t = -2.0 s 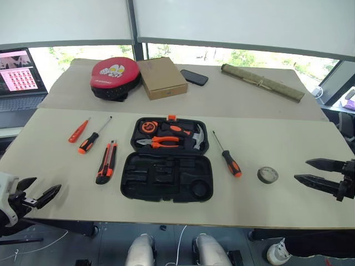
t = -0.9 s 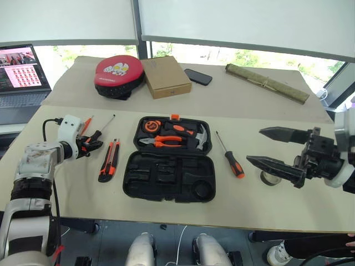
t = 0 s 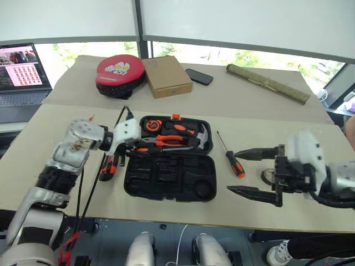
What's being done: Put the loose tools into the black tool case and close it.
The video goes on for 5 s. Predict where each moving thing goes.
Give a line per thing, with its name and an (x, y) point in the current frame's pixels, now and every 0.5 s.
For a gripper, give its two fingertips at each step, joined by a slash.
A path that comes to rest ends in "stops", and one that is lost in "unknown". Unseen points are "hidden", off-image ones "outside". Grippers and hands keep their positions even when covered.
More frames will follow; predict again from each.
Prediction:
black and orange screwdriver: (161, 150) (168, 151) (165, 153) (171, 153) (165, 157) stops
left gripper: (155, 145)/(153, 155) (159, 149)/(156, 157) (158, 149)/(155, 157) (162, 148)/(159, 157) (156, 154)/(154, 162) (163, 139)/(164, 156) (166, 150)/(165, 154) (172, 138)/(170, 150) (178, 122)/(176, 145) (184, 127)/(181, 152) (176, 132)/(175, 157)
right gripper: (234, 155)/(227, 187) (226, 155)/(218, 181) (224, 153)/(216, 178) (224, 152)/(215, 177) (223, 152)/(214, 176) (219, 156)/(210, 181) (220, 154)/(210, 178) (247, 161)/(231, 180) (281, 171)/(258, 181) (251, 152)/(229, 159) (241, 155)/(231, 157)

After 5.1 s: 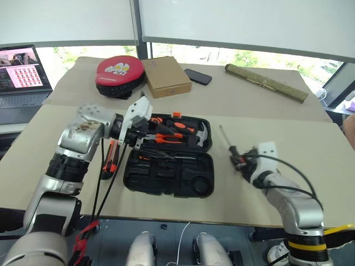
black and orange screwdriver: (234, 151) (192, 147) (183, 159) (181, 163) (181, 163) (179, 163) (178, 164) (178, 164) (179, 164) stops
left gripper: (174, 134)/(174, 158) (151, 150)/(152, 174) (150, 148)/(151, 173) (153, 148)/(152, 172) (154, 149)/(153, 173) (154, 146)/(154, 169) (154, 145)/(154, 168) (153, 147)/(154, 169) (135, 143)/(137, 160) (106, 135)/(110, 143) (89, 129)/(93, 132)
right gripper: (239, 155)/(231, 157) (202, 147)/(195, 156) (191, 156)/(187, 165) (184, 157)/(181, 167) (180, 160)/(178, 164) (177, 159)/(176, 163) (176, 160)/(175, 164) (175, 156)/(174, 164) (183, 149)/(180, 165) (197, 144)/(190, 168) (206, 142)/(198, 170)

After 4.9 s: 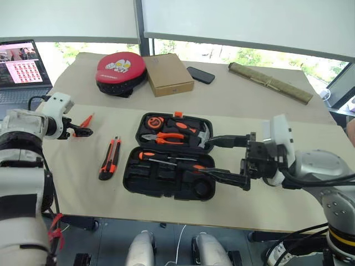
orange voltage tester pen: (83, 126) (89, 121) (96, 117) (113, 124) (147, 152) (156, 164) (157, 165) (158, 165) (158, 167) stops
left gripper: (89, 130)/(93, 132) (90, 127)/(94, 130) (92, 125)/(94, 128) (104, 132)/(105, 135) (132, 150)/(129, 156) (140, 158)/(136, 164) (141, 159)/(138, 165) (142, 159)/(138, 165) (146, 159)/(140, 167) (155, 162)/(151, 168) (164, 165)/(161, 168)
right gripper: (205, 142)/(197, 170) (210, 142)/(201, 170) (214, 142)/(204, 171) (218, 145)/(207, 174) (222, 155)/(211, 183) (224, 154)/(211, 181) (224, 154)/(211, 180) (223, 156)/(210, 183) (220, 154)/(207, 182) (219, 156)/(207, 184) (219, 158)/(206, 185)

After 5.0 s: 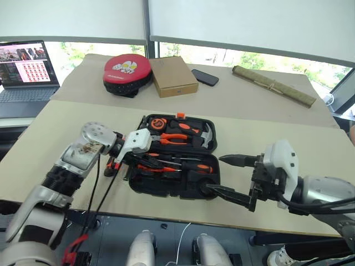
orange and black utility knife: (112, 159) (112, 159) (112, 159) (112, 159) (112, 159) (112, 158) (112, 157) (117, 159) (136, 168) (155, 178) (163, 182)
left gripper: (164, 165)/(161, 168) (165, 167)/(164, 170) (165, 165)/(164, 168) (160, 165)/(159, 168) (73, 163)/(85, 183) (92, 159)/(100, 172) (111, 154)/(115, 160) (121, 155)/(124, 160) (138, 163)/(138, 170) (155, 171)/(151, 181) (163, 170)/(158, 184)
right gripper: (219, 158)/(206, 185) (219, 160)/(206, 186) (219, 160)/(206, 185) (219, 159)/(206, 185) (210, 149)/(201, 177) (207, 152)/(198, 179) (205, 154)/(195, 181) (204, 157)/(195, 184) (208, 161)/(197, 188) (211, 165)/(200, 193) (213, 165)/(201, 193)

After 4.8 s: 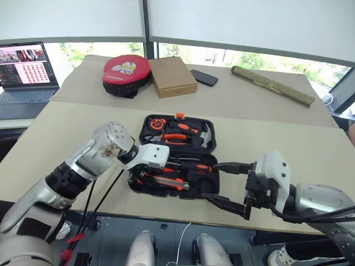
left gripper: (162, 174)/(156, 187) (164, 165)/(159, 179) (165, 164)/(162, 175) (163, 174)/(162, 177) (165, 175)/(163, 178) (166, 178)/(164, 181) (165, 180)/(164, 183) (165, 181)/(164, 184) (161, 147)/(161, 164) (164, 133)/(163, 161) (172, 142)/(166, 171)
right gripper: (212, 166)/(201, 194) (213, 164)/(201, 191) (213, 163)/(201, 190) (214, 165)/(202, 191) (215, 166)/(203, 192) (217, 165)/(205, 190) (218, 164)/(205, 189) (218, 164)/(206, 189) (260, 175)/(244, 195) (281, 180)/(263, 194) (268, 177)/(257, 183)

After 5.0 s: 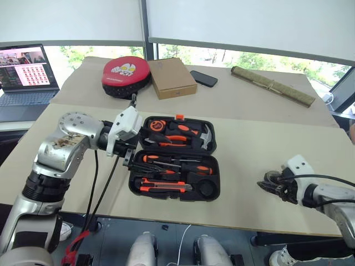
black tool case: (175, 159) (175, 159) (175, 159) (175, 159) (175, 159) (175, 159) (175, 159) (177, 161) (179, 170) stops
black and orange screwdriver: (169, 159) (169, 159) (169, 159) (169, 159) (169, 159) (169, 159) (169, 159) (171, 161) (172, 169) stops
black and orange screwdriver: (184, 167) (184, 167) (184, 167) (184, 167) (184, 167) (184, 167) (184, 167) (186, 168) (187, 178) stops
orange voltage tester pen: (157, 171) (157, 171) (157, 171) (157, 171) (157, 171) (157, 171) (157, 171) (158, 172) (159, 182) (159, 185) (159, 185)
orange and black utility knife: (165, 186) (165, 186) (165, 186) (165, 186) (165, 186) (165, 186) (165, 186) (166, 189) (167, 200) (168, 203) (168, 203)
roll of black tape: (274, 179) (229, 174) (212, 181) (207, 184) (207, 186) (207, 188) (207, 189) (209, 191) (212, 202) stops
left gripper: (172, 142)/(166, 171) (170, 152)/(164, 179) (171, 154)/(165, 183) (171, 153)/(165, 183) (171, 152)/(165, 181) (162, 147)/(159, 173) (141, 153)/(140, 164) (133, 162)/(133, 165) (133, 175)/(132, 179) (136, 166)/(135, 170) (139, 151)/(139, 155)
right gripper: (268, 177)/(257, 183) (225, 176)/(221, 181) (209, 184)/(204, 190) (204, 186)/(198, 192) (204, 187)/(198, 195) (213, 169)/(205, 185) (224, 162)/(219, 172) (225, 170)/(224, 174) (226, 184)/(226, 188) (223, 176)/(223, 180) (219, 162)/(218, 166)

